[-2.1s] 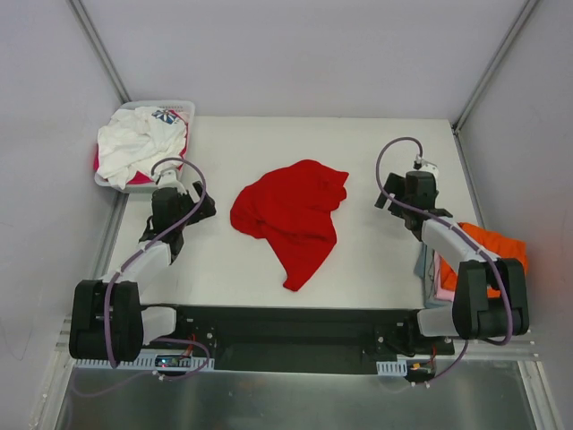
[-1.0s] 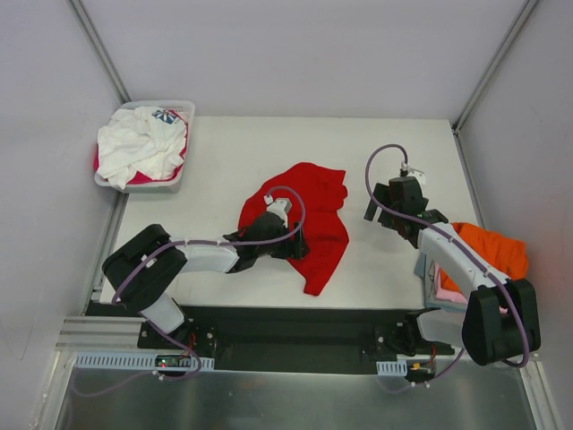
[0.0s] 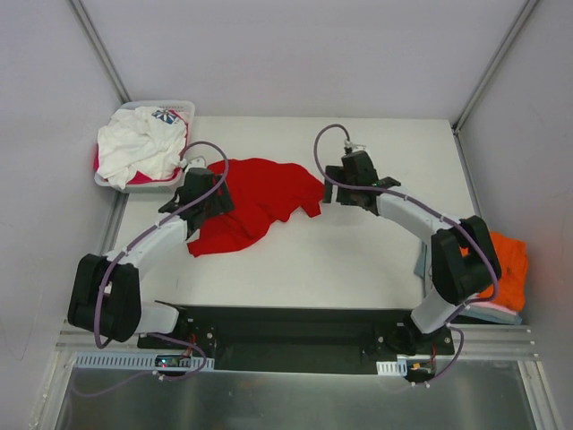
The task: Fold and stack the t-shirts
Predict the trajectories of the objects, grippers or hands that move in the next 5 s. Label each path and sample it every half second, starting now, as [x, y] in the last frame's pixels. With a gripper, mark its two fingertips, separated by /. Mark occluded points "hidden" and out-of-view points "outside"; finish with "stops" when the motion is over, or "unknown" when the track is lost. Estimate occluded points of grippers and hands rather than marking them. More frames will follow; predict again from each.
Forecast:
red t-shirt: [251, 200] [263, 195] [276, 191] [302, 186] [328, 184] [329, 198] [327, 193] [315, 203] [310, 208] [310, 207] [312, 196]
robot's left gripper: [204, 208]/[228, 202] [197, 245]/[215, 237] [208, 238]/[209, 238] [194, 140]/[194, 140] [183, 138]/[184, 137] [168, 143]/[168, 143] [198, 108]/[198, 108] [215, 123]/[241, 114] [215, 169]/[239, 161] [226, 202]/[249, 194] [228, 200]/[250, 192]
robot's right gripper: [327, 196]/[355, 198] [309, 209]/[319, 207] [354, 190]/[354, 190] [403, 148]/[403, 148] [444, 147]/[444, 147] [481, 164]/[481, 164] [439, 89]/[440, 89] [385, 91]/[415, 93] [352, 169]/[381, 171] [349, 228]/[376, 233] [364, 176]/[388, 185]

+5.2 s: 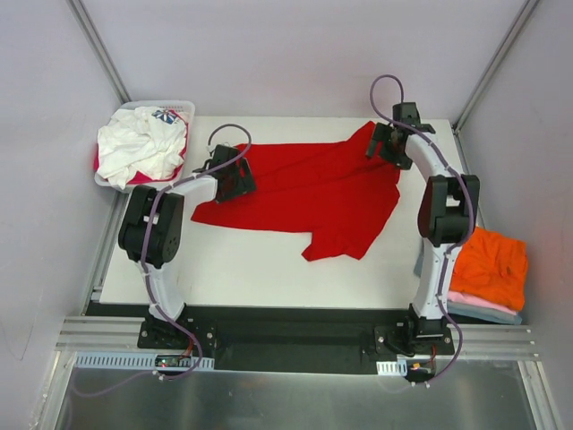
red t-shirt: [312, 191] [306, 195] [298, 201] [298, 201] [297, 201] [298, 200] [299, 199] [300, 199] [300, 198] [307, 199] [310, 202]
robot's left gripper: [231, 197]/[253, 189] [206, 235]/[230, 225] [185, 244]/[211, 229] [182, 258]/[201, 247] [194, 243]/[195, 243] [195, 235]/[196, 235] [197, 218]/[197, 218] [197, 221]/[198, 220] stops
robot's right gripper: [370, 159]/[395, 167] [352, 218]/[381, 222] [349, 249]/[377, 253] [348, 247]/[374, 252] [350, 249]/[371, 253] [356, 255]/[356, 255] [352, 209]/[372, 212] [354, 263]/[376, 266] [351, 253]/[351, 253] [376, 236]/[376, 236] [393, 249]/[393, 249]

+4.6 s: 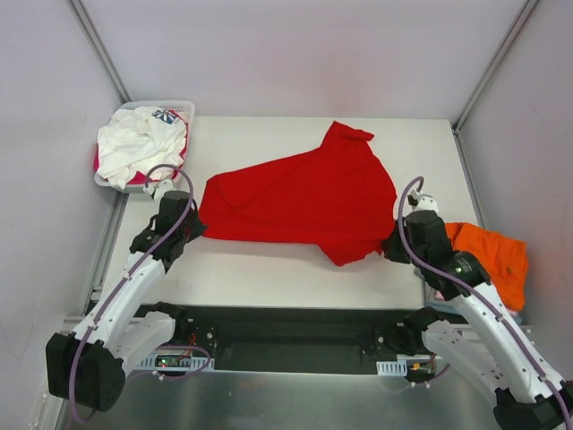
robot's left gripper: [197, 223]/[198, 222] [197, 228]/[198, 228] [206, 214]/[206, 214] [198, 210]/[220, 199] [208, 219]/[231, 211] [210, 224]/[233, 217] [215, 224]/[230, 219] [214, 225]/[231, 219] [213, 237]/[231, 230] stops
robot's right gripper: [385, 244]/[385, 244] [389, 247]/[389, 247] [378, 218]/[378, 218] [360, 204]/[382, 210] [369, 239]/[380, 242] [369, 227]/[378, 230] [371, 217]/[371, 217] [369, 216]/[381, 220] [386, 235]/[396, 241] [384, 225]/[396, 231] [378, 222]/[388, 226]

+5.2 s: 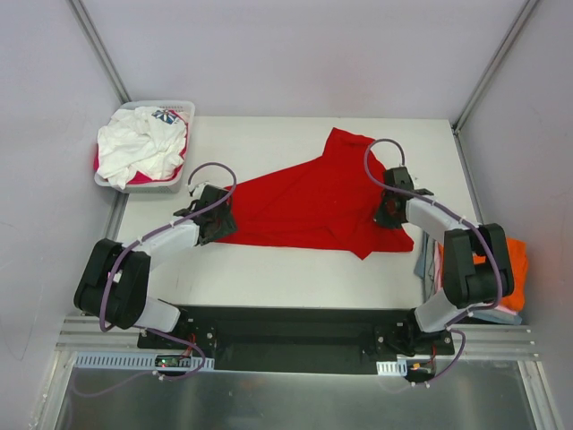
robot's right gripper: [380, 224]/[380, 224] [368, 189]/[368, 189] [350, 185]/[370, 192] [356, 218]/[365, 221] [354, 211]/[354, 211] [319, 182]/[336, 185] [350, 228]/[369, 232] [350, 232]/[368, 235] [352, 238]/[371, 242] stops

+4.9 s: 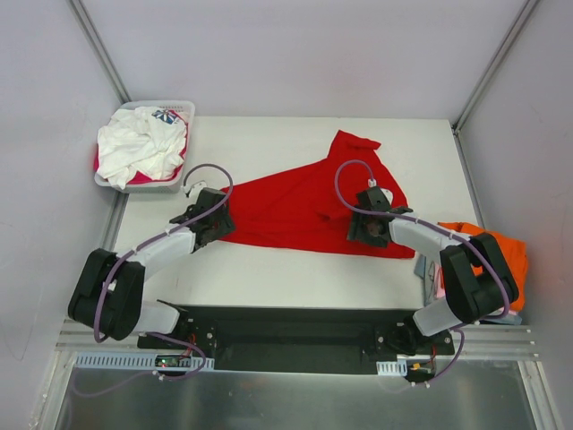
red t-shirt: [323, 204] [323, 204] [323, 206] [323, 212] [322, 219] [322, 219] [322, 219] [322, 219] [318, 218] [308, 205] [307, 205]
robot's left gripper: [213, 232]/[229, 225] [216, 231]/[231, 225] [214, 234]/[229, 227] [214, 241]/[229, 233] [215, 249]/[231, 241] [236, 224]/[254, 218] [249, 229]/[263, 227] [255, 224]/[256, 224] [241, 179]/[241, 179] [217, 149]/[228, 145] [198, 180]/[220, 172]
robot's right gripper: [352, 239]/[370, 243] [352, 239]/[370, 243] [352, 234]/[371, 238] [352, 243]/[371, 247] [358, 244]/[379, 248] [351, 214]/[371, 217] [352, 215]/[372, 219] [351, 215]/[371, 220] [358, 188]/[377, 194] [356, 183]/[375, 189] [347, 203]/[367, 207]

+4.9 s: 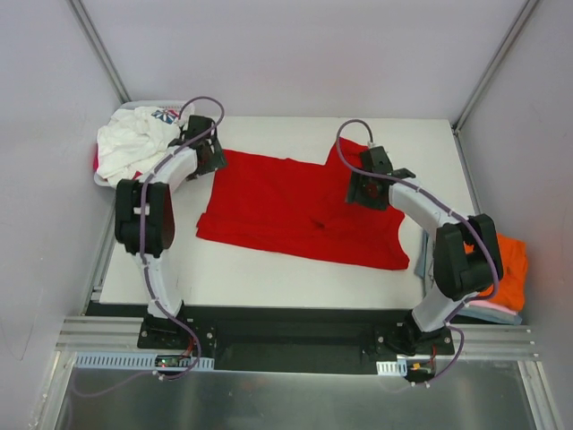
robot's left gripper: [198, 176]/[220, 168] [205, 232]/[220, 228] [200, 226]/[218, 220] [209, 223]/[210, 223] [211, 206]/[211, 206] [212, 196]/[215, 195] [212, 203]/[212, 203] [212, 191]/[212, 191] [208, 176]/[227, 172] [200, 201]/[216, 196] [211, 215]/[219, 213]
robot's right gripper: [350, 202]/[369, 206] [334, 213]/[353, 215] [332, 216]/[352, 217] [333, 217]/[353, 218] [337, 214]/[357, 215] [327, 195]/[345, 195] [335, 197]/[336, 197] [362, 187]/[362, 187] [363, 187]/[378, 191] [357, 203]/[375, 207] [335, 230]/[343, 230]

